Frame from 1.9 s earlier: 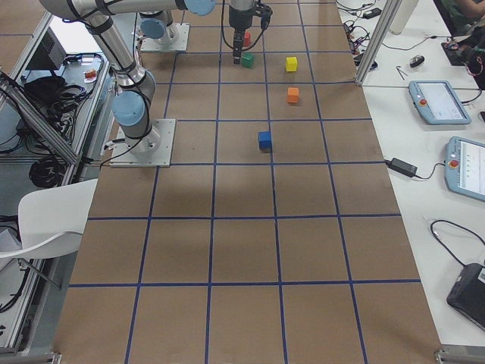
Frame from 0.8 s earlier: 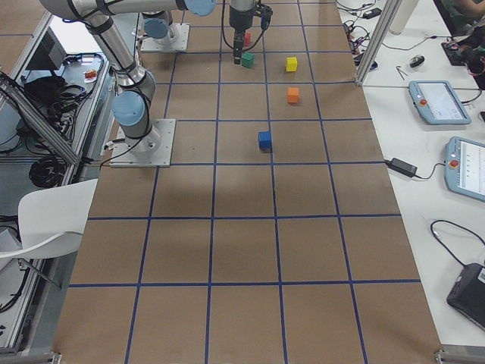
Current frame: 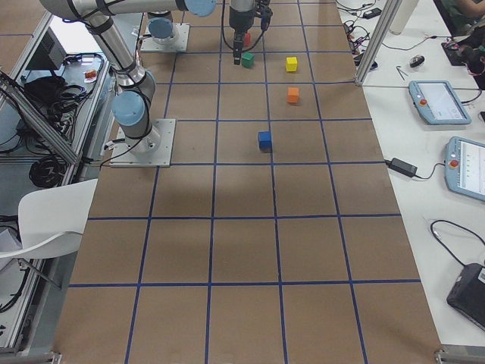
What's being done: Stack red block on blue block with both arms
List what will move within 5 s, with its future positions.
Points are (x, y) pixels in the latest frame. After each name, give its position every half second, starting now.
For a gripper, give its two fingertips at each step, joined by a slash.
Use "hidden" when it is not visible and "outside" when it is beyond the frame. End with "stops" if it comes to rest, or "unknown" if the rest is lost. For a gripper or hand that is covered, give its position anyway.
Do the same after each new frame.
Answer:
red block: (246, 39) (248, 37) (250, 35) (256, 46) (263, 60) (267, 72) (266, 78) stops
robot's left gripper: (252, 25)/(246, 33) (248, 35)/(243, 42) (253, 33)/(250, 39) (268, 33)/(267, 39) (270, 57)/(269, 63) (270, 70)/(270, 76) (270, 72)/(270, 80) (279, 43)/(279, 54) outside/(271, 7) outside outside
robot's right gripper: (239, 49)/(237, 64) (239, 51)/(236, 65) (238, 51)/(236, 66) (239, 52)/(236, 66) (238, 53)/(236, 67) (239, 52)/(236, 67) (239, 53)/(236, 68) (240, 55)/(237, 70) (250, 61)/(247, 76) (260, 64)/(258, 78) (272, 62)/(270, 76)

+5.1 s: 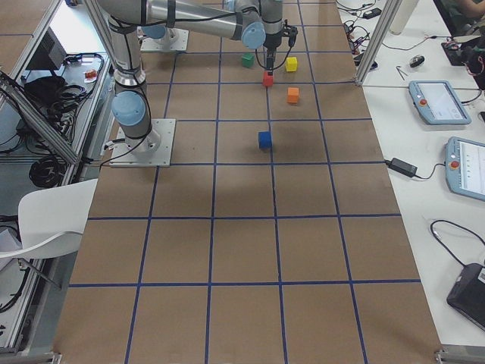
red block: (268, 79) (268, 79) (268, 79) (268, 79) (268, 79) (268, 79) (270, 78) (271, 81) (267, 100) (268, 117) (268, 127)
robot's right gripper: (272, 62)/(270, 75) (273, 64)/(271, 77) (270, 66)/(269, 79) (268, 70)/(267, 82) (268, 73)/(267, 85) (268, 75)/(268, 83) (272, 67)/(271, 74) (272, 75)/(271, 84) (266, 98)/(267, 107) (268, 118)/(269, 127) (267, 124)/(269, 133)

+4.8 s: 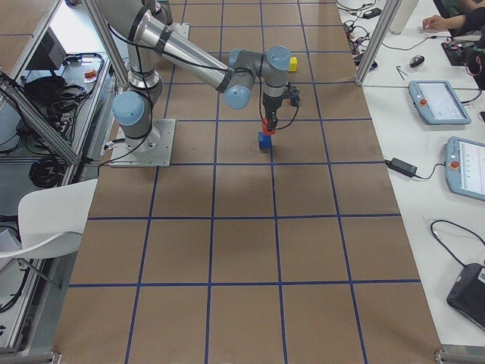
robot's right gripper: (268, 122)/(270, 131) (266, 125)/(268, 135) (267, 126)/(268, 135) (267, 125)/(268, 135) (265, 126)/(267, 136) (264, 127)/(266, 136) (264, 123)/(267, 138) (262, 115)/(263, 131) (252, 86)/(249, 102) (250, 69)/(248, 84) (247, 61)/(244, 75)

